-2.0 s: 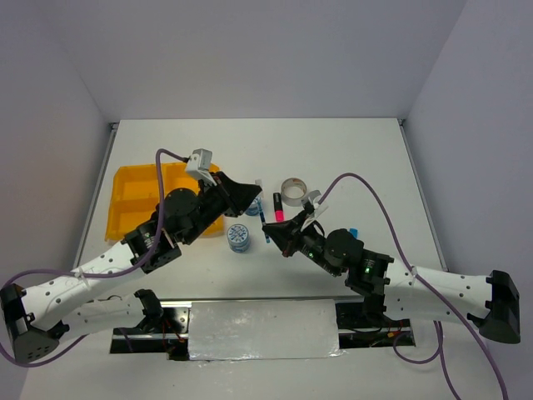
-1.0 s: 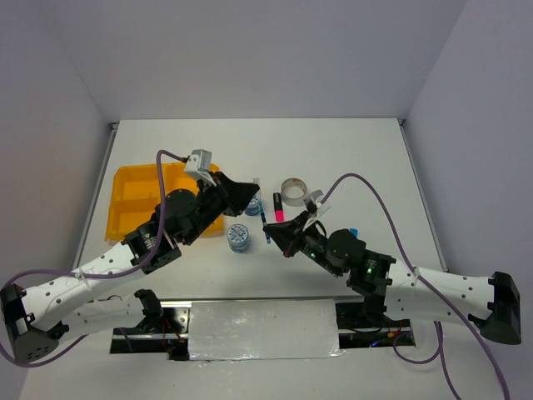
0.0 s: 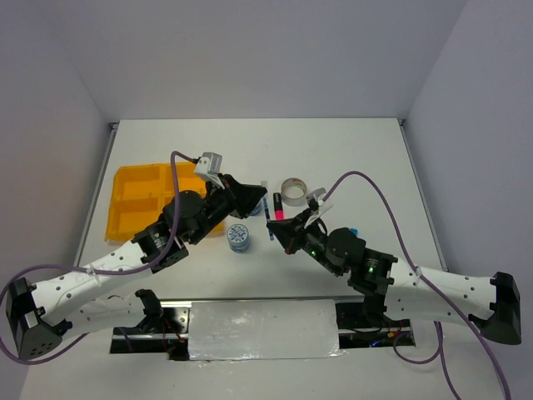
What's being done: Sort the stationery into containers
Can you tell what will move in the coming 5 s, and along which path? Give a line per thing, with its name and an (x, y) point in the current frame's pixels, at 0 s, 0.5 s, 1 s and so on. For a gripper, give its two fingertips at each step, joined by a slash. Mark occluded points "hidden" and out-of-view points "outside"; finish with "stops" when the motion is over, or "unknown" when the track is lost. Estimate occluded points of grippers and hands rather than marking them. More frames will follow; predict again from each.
blue pen: (268, 211) (268, 206) (267, 203) (265, 202) (263, 201) (264, 201) (268, 208) (268, 210) (269, 211) (267, 213) (263, 218)
robot's left gripper: (262, 188)/(265, 188) (264, 187)/(267, 187) (264, 181)/(267, 182) (265, 185)/(268, 187) (264, 191)/(271, 197) (266, 195)/(269, 198) (269, 199)/(272, 202) (269, 206)/(272, 209) (264, 197)/(277, 217) (257, 181)/(272, 200) (260, 183)/(270, 201)
robot's right gripper: (269, 221)/(269, 221) (270, 216)/(270, 216) (269, 208)/(269, 208) (264, 211)/(264, 211) (263, 209)/(263, 209) (264, 209)/(264, 209) (259, 215)/(267, 207) (260, 214)/(261, 212) (260, 214)/(262, 212) (260, 215)/(261, 213) (255, 223)/(257, 221)

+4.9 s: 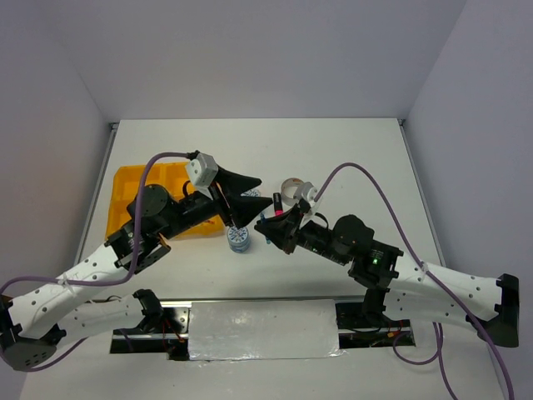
blue pen: (263, 217) (263, 218) (264, 216) (264, 207) (264, 202) hidden (187, 185) (193, 208) (197, 220) stops
robot's left gripper: (260, 180)/(272, 199) (263, 193)/(269, 204) (267, 196)/(270, 202) (267, 184)/(271, 189) (256, 176)/(261, 179) (168, 145)/(199, 140) (142, 197)/(173, 194) (137, 217)/(168, 215) (129, 222)/(160, 216) (130, 222)/(161, 216) (134, 221)/(165, 217)
robot's right gripper: (255, 223)/(257, 221) (255, 224)/(256, 222) (256, 222)/(258, 220) (258, 208)/(260, 206) (250, 206)/(251, 204) (221, 203)/(222, 201) (193, 194)/(193, 192) (191, 218)/(194, 207) (197, 197)/(217, 176) (231, 210)/(258, 201) (227, 235)/(253, 224)

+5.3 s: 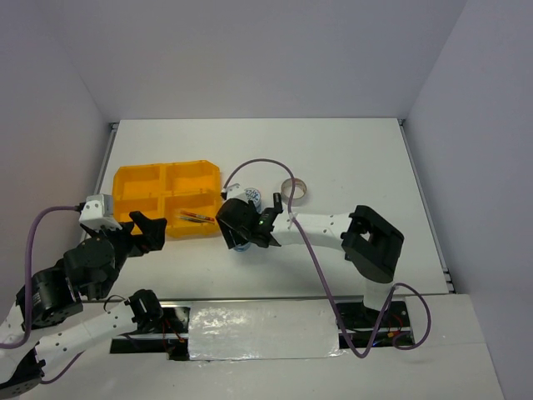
blue pen: (197, 220) (197, 220) (195, 218) (193, 214) (196, 224) (194, 229) stops
blue jar with patterned lid: (240, 238) (242, 241) hidden (184, 169) (184, 183) (183, 184) (182, 183) (182, 184) stops
robot's left gripper: (135, 221)/(166, 217) (135, 222)/(166, 218) (126, 224)/(157, 217) stops
robot's right gripper: (230, 237)/(249, 228) (215, 224)/(234, 213) (170, 158)/(190, 151) (175, 170)/(193, 162) (176, 186)/(195, 179) (175, 183)/(194, 177) (176, 182)/(194, 175) (173, 185)/(195, 174) (206, 172)/(235, 163) (242, 197)/(268, 189) (244, 197)/(262, 192)

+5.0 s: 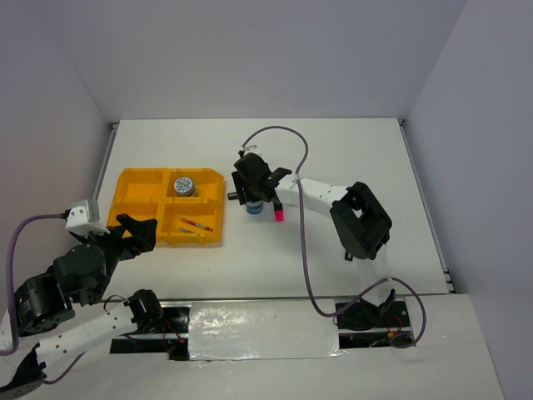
blue jar with patterned lid: (254, 201) (256, 209) (229, 191) (206, 175) (206, 184) stops
clear tape roll: hidden hidden hidden hidden (294, 191) hidden (294, 191) (293, 190) (292, 187) (254, 172) (147, 158)
robot's left gripper: (126, 225)/(156, 218) (127, 224)/(157, 218) (127, 224)/(157, 217) (128, 223)/(158, 217) (129, 223)/(160, 217) (133, 222)/(164, 217) (223, 221)/(252, 225) (276, 175)/(299, 176) (276, 182)/(284, 183) (270, 169)/(273, 169) (125, 178)/(127, 176)
robot's right gripper: (244, 197)/(263, 191) (244, 204)/(263, 198) (215, 182)/(234, 177) (198, 170)/(217, 166) (196, 179)/(215, 174) (194, 172)/(221, 165) (278, 175)/(309, 176) (315, 197)/(345, 201) (319, 198)/(349, 202) (317, 200)/(347, 203) (312, 201)/(341, 203)

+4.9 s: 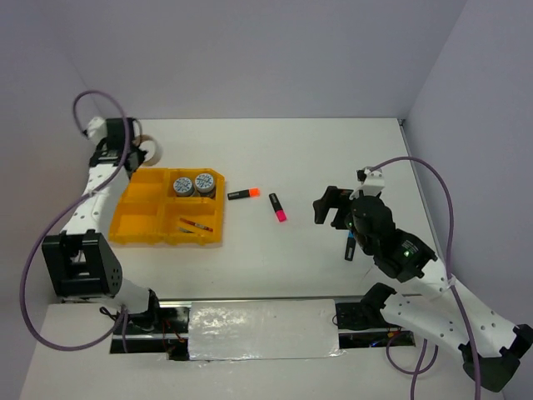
clear tape roll: (147, 151) (147, 179) (148, 187) (148, 188) hidden hidden hidden hidden (148, 188) (148, 188) hidden
orange highlighter: (243, 194) (243, 194) (243, 194) (243, 194) (243, 194) (243, 194) (238, 181) (222, 153) (147, 194) (137, 214) (142, 220)
robot's left gripper: (137, 161)/(139, 159) (134, 191)/(137, 187) (132, 186)/(150, 164) (238, 177)/(261, 188) (239, 190)/(259, 202) (236, 187)/(255, 198) (241, 192)/(248, 196) (233, 166)/(242, 168) (127, 206)/(133, 197) (120, 217)/(134, 195) (145, 200)/(166, 179)
robot's right gripper: (315, 201)/(344, 203) (306, 202)/(335, 203) (304, 203)/(333, 203) (308, 204)/(336, 202) (302, 206)/(329, 202) stops

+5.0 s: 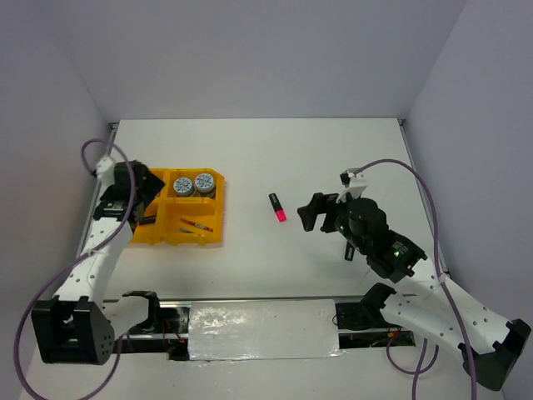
robot's left gripper: (137, 204)/(157, 181) (246, 188)/(273, 179) (264, 199)/(285, 193) (270, 206)/(278, 204) (188, 169)/(196, 162) (121, 215)/(126, 206) (123, 220)/(137, 193) (280, 195)/(308, 193) (340, 220)/(366, 231) (344, 236)/(352, 240) (284, 199)/(293, 201)
robot's right gripper: (299, 207)/(326, 204) (329, 196)/(357, 203) (330, 199)/(359, 205) (328, 200)/(357, 205) (327, 201)/(356, 205) (319, 202)/(348, 205) (324, 200)/(353, 204) (374, 195)/(399, 209) (397, 203)/(423, 217) (396, 205)/(420, 217) (390, 205)/(415, 215)

